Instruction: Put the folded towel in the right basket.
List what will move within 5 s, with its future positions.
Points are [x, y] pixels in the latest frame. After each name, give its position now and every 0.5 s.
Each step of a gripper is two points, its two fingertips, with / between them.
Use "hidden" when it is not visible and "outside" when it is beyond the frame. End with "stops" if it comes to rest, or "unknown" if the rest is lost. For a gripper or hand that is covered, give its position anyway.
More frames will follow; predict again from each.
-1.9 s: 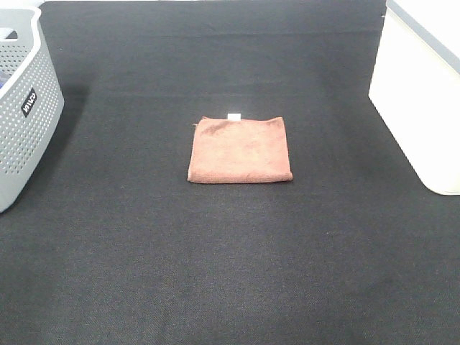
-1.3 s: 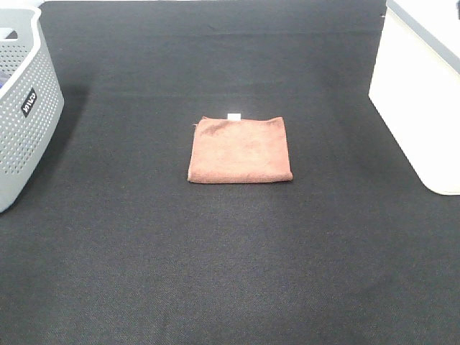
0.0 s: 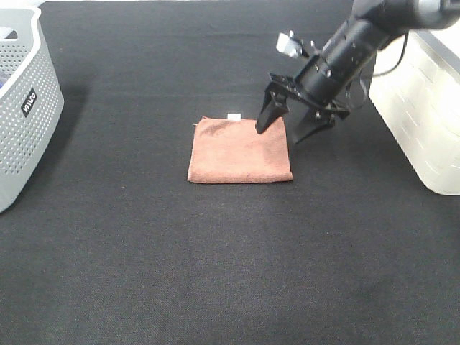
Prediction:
folded orange towel: [240, 151] [239, 151] [238, 151] [237, 150] [256, 128] [303, 44] [381, 12] hidden hidden hidden hidden
black robot gripper: [259, 132]/[296, 142] [258, 138]/[287, 144] [256, 144]/[277, 146] [265, 146]/[272, 146] [272, 87]/[277, 88] outside outside outside outside outside outside

